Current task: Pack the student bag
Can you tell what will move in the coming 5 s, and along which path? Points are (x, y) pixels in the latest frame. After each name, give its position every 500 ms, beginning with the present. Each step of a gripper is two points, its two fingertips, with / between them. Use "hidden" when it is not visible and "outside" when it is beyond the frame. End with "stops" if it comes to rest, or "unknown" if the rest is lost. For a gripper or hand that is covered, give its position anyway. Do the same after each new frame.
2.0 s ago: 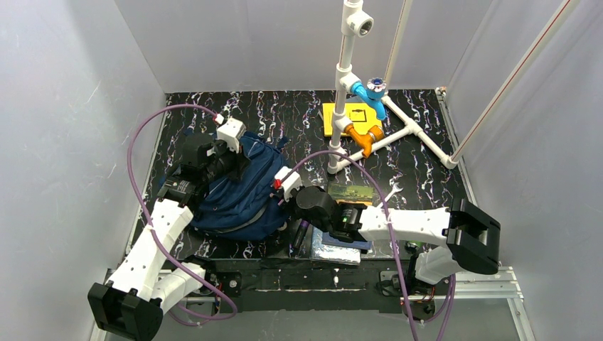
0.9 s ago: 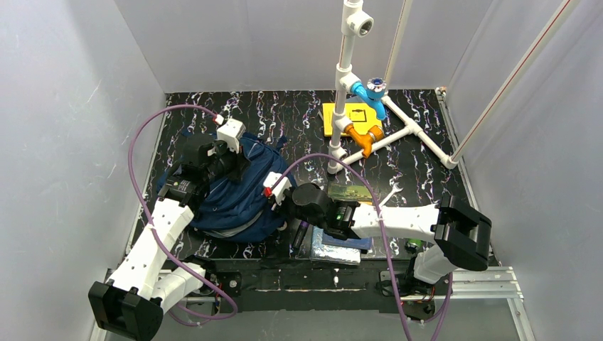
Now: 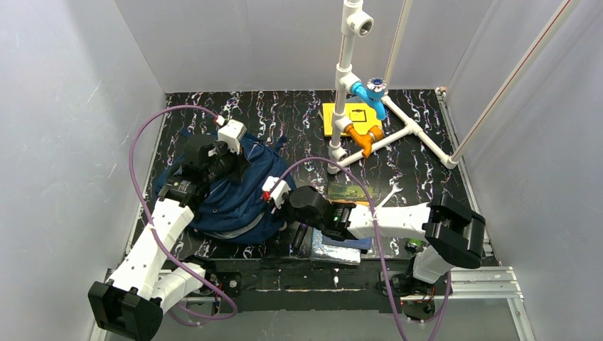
navy blue backpack: (229, 189) (228, 189) (229, 189) (229, 189) (229, 189) (242, 175) (247, 158) (241, 156) (239, 155) (234, 155) (226, 154)
left gripper: (243, 178)/(237, 183) (242, 179)/(237, 184) (243, 181)/(238, 186) (231, 195)/(220, 214) (230, 202)/(218, 230) (233, 184)/(224, 200) (223, 151)/(213, 162) (232, 158)/(226, 179) (239, 170)/(235, 180) (228, 162)/(224, 168) (211, 147)/(207, 153)
right gripper: (273, 211)/(276, 216) (268, 205)/(271, 209) (277, 194)/(280, 199) (286, 187)/(289, 192) (288, 184)/(291, 189) (290, 181)/(293, 186) (274, 173)/(277, 177) (260, 171)/(262, 176) (255, 171)/(258, 176) (262, 168)/(265, 173) (272, 164)/(275, 169)

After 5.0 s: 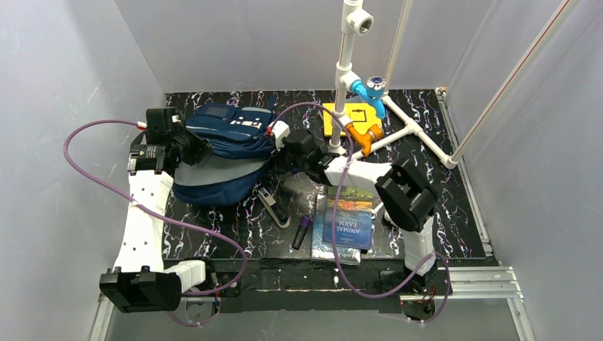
white pipe frame with blue and orange taps: (375, 105) (375, 104) (375, 104) (375, 104) (391, 99) (401, 98) (403, 97) stops
left gripper: (211, 147)/(207, 153) (212, 149)/(208, 155) (214, 154)/(210, 159) (215, 159)/(212, 164) (216, 161)/(213, 166) (219, 162)/(215, 166) (220, 162)/(216, 167) (220, 162)/(217, 167) stops
right gripper: (272, 164)/(275, 169) (281, 169)/(285, 177) (298, 179)/(305, 192) (315, 189)/(325, 208) (348, 193)/(360, 203) (355, 196)/(371, 202) (357, 194)/(373, 203) (351, 200)/(370, 209) (343, 209)/(364, 219) (364, 178)/(381, 186) (384, 162)/(399, 170)

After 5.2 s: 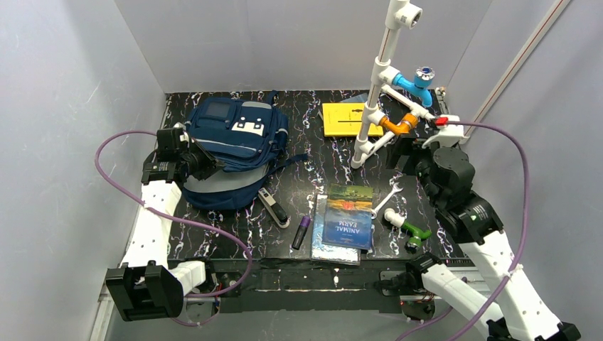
white pipe frame with blue and orange taps: (407, 96) (410, 95) (410, 95) (410, 96) (410, 96) (404, 102) (398, 107) stops
left gripper: (225, 164)/(221, 169) (226, 164)/(222, 169) (229, 165)/(225, 170) (232, 167)/(228, 171) (235, 168)/(231, 171) stops
right gripper: (389, 164)/(405, 172) (405, 136)/(421, 143) (404, 125)/(416, 133) (401, 115)/(410, 123) (393, 110)/(400, 118) (385, 118)/(391, 125) (376, 126)/(383, 133) (371, 124)/(377, 131) (368, 120)/(373, 126) (365, 115)/(368, 122) (365, 118)/(369, 123)

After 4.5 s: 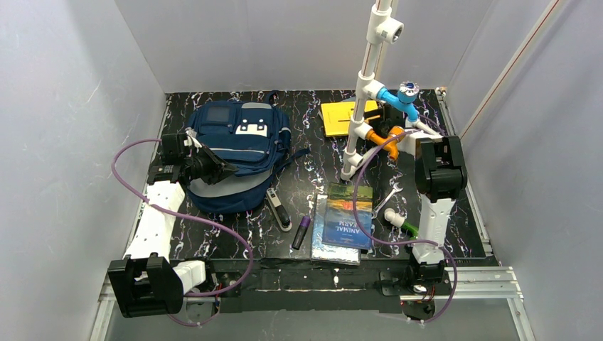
yellow book: (351, 118) (348, 115) (349, 114) (361, 120) (382, 126) (403, 132) (409, 171) (381, 220) (344, 246) (306, 225) (281, 183)
right gripper: (365, 115)/(368, 122) (365, 118)/(369, 123) (367, 120)/(370, 125) (377, 124)/(380, 129) (398, 127)/(401, 131) (419, 129)/(422, 134) (422, 160)/(426, 164) (392, 204)/(395, 207) (352, 227)/(357, 229) (312, 209)/(317, 211) (288, 172)/(293, 177)

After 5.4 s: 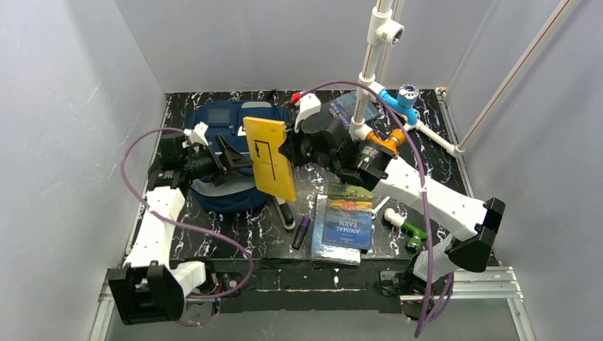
yellow book: (269, 158) (274, 162) (270, 169) (265, 164) (243, 166) (183, 196) (178, 200) (193, 201) (208, 189) (201, 160) (211, 155)
left gripper: (251, 160)/(241, 173) (258, 154)/(246, 159) (266, 171)/(260, 167) (264, 175)/(260, 171) (244, 172)/(240, 171) (189, 196)/(185, 200) (184, 197)/(180, 202) (197, 195)/(192, 202) (206, 188)/(203, 194) (206, 163)/(204, 170) (219, 157)/(217, 163)
right gripper: (279, 149)/(284, 154) (289, 149)/(292, 152) (293, 156)/(296, 158) (294, 150)/(299, 154) (283, 161)/(291, 168) (238, 210)/(242, 216) (240, 204)/(244, 209) (233, 174)/(237, 178) (242, 138)/(246, 143) (240, 137)/(245, 142) (238, 135)/(243, 140)

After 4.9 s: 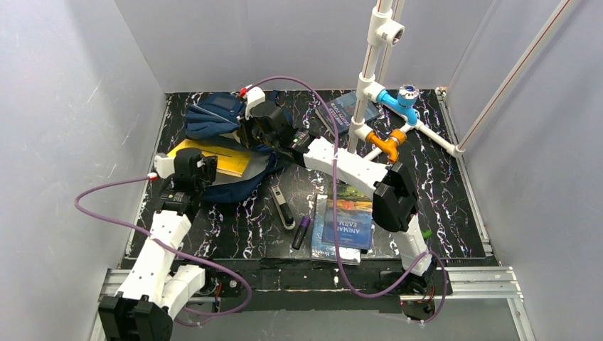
yellow book: (209, 157) (217, 148) (230, 138) (232, 137) (234, 136) (235, 135) hidden hidden hidden hidden hidden
left gripper: (216, 160)/(214, 167) (226, 148)/(224, 155) (234, 139)/(232, 146) (232, 139)/(226, 154) (229, 140)/(219, 163) (223, 145)/(209, 171) (207, 158)/(194, 171) (224, 146)/(207, 159) (254, 130)/(230, 147) (265, 132)/(239, 148) (270, 134)/(244, 149)
right gripper: (238, 138)/(243, 142) (237, 128)/(242, 133) (237, 128)/(242, 133) (239, 127)/(243, 132) (240, 126)/(245, 131) (240, 129)/(246, 135) (238, 146)/(250, 158) (254, 155)/(272, 177) (325, 131)/(310, 169) (351, 101)/(348, 135) (367, 79)/(371, 110)

